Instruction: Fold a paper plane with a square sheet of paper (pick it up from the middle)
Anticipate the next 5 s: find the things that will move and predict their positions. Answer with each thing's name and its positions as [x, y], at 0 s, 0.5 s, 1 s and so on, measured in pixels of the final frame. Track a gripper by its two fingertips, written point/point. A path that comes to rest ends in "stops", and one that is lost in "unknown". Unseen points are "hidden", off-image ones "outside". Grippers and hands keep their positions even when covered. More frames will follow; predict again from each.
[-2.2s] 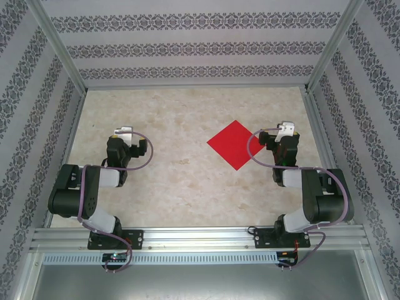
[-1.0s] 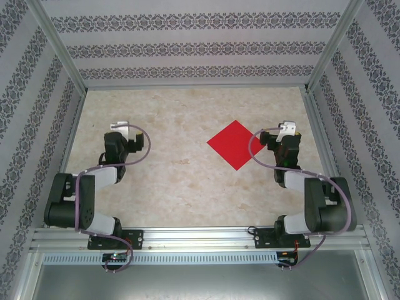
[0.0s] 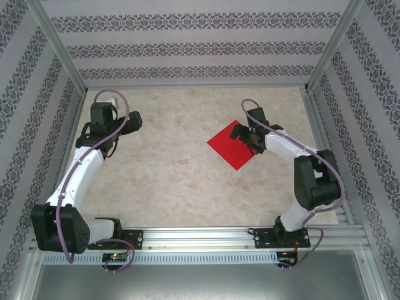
red paper sheet: [236, 144] [236, 144] [229, 150] [227, 151] [222, 154] [216, 158] stops
robot's left gripper: [115, 124]/[136, 118] [116, 125]/[137, 118] [117, 127]/[138, 120] [120, 128]/[140, 120] [120, 128]/[141, 121] [120, 129]/[141, 121] [122, 131]/[142, 123] [126, 134]/[145, 125] stops
robot's right gripper: [234, 136]/[252, 145] [223, 149]/[241, 159] [196, 156]/[214, 165] [221, 142]/[242, 146] [217, 151]/[237, 152] [203, 167]/[224, 164] [208, 152]/[229, 156] stops

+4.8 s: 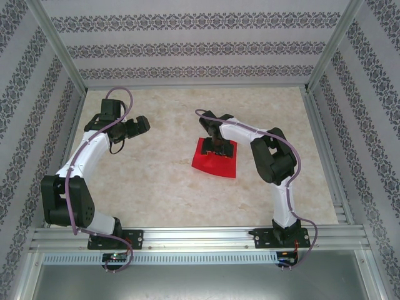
red paper sheet: [216, 157] [216, 159] [208, 155] [200, 150] [189, 146] [193, 156] [198, 154] [198, 155] [200, 157] stops
robot's left gripper: [126, 135]/[145, 127] [127, 135]/[146, 127] [127, 136]/[146, 127] [129, 137]/[148, 128] [150, 151]/[161, 143] [168, 159]/[178, 152] [178, 156]/[186, 151] [187, 156]/[191, 154] [195, 156]/[195, 156] [203, 155]/[203, 154] [201, 155]/[201, 155]
robot's right gripper: [208, 155]/[225, 157] [206, 155]/[226, 157] [206, 161]/[225, 163] [211, 161]/[222, 162] [189, 149]/[192, 150] [191, 159]/[201, 162] [197, 158]/[208, 160] [197, 158]/[207, 161] [208, 150]/[218, 154] [215, 151]/[224, 157] [213, 151]/[222, 157]

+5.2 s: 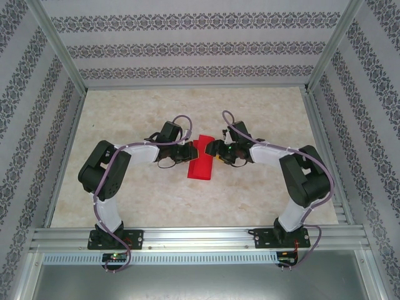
robot's left gripper: [198, 157]/[198, 157] [194, 159]/[194, 159] [190, 159]/[194, 158] [182, 152]/[189, 149] [177, 153]/[184, 151] [180, 155]/[186, 153] [189, 157]/[191, 157] [195, 158]/[196, 158] stops
robot's right gripper: [206, 152]/[215, 158] [202, 156]/[211, 160] [204, 157]/[211, 161] [205, 158]/[211, 161] [204, 160]/[212, 162] [204, 160]/[212, 163] [204, 160]/[212, 163] [204, 160]/[212, 163] [204, 161]/[212, 163] [205, 158]/[213, 161] [206, 151]/[207, 151]

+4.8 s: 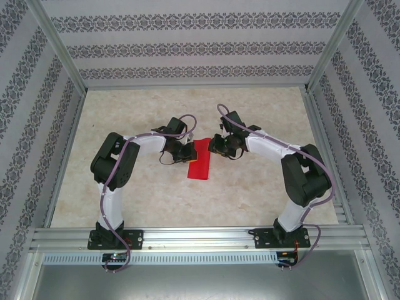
robot's right gripper: [209, 151]/[214, 153] [204, 155]/[204, 155] [200, 159]/[200, 159] [206, 161]/[206, 161] [214, 156]/[214, 156] [205, 154]/[205, 154] [218, 147]/[218, 147] [207, 148]/[207, 148] [216, 141]/[216, 141] [206, 142]/[206, 142] [210, 145]/[210, 145]

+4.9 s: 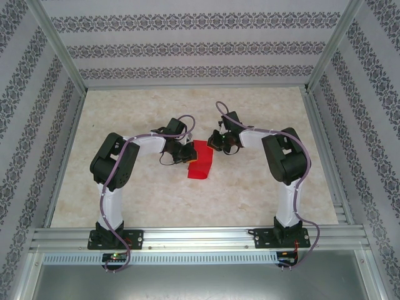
robot's right gripper: [208, 146]/[208, 146] [217, 139]/[217, 139] [206, 159]/[206, 159] [205, 166]/[205, 166] [204, 169]/[204, 169] [202, 174]/[202, 174] [204, 179]/[204, 179] [199, 165]/[199, 165] [204, 175]/[204, 175] [205, 166]/[205, 166] [212, 144]/[212, 144]

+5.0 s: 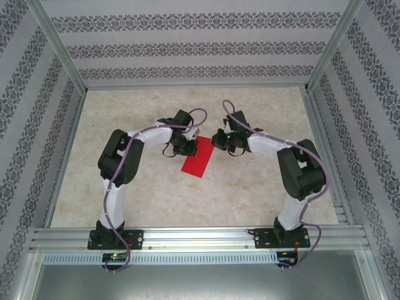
red paper sheet: [199, 156] [196, 156] [204, 158] [209, 159] stops
robot's left gripper: [193, 156]/[193, 156] [190, 156]/[190, 156] [187, 159]/[188, 158] [200, 170]/[200, 170] [206, 172]/[206, 171] [208, 168]/[209, 167] [207, 167]/[207, 167] stops
robot's right gripper: [212, 144]/[212, 144] [207, 144]/[207, 144] [218, 149]/[218, 149] [223, 162]/[223, 162] [213, 160]/[213, 160] [212, 165]/[212, 165] [213, 165]/[213, 165] [216, 164]/[216, 164] [235, 156]/[235, 156] [215, 162]/[215, 162] [218, 163]/[218, 163]

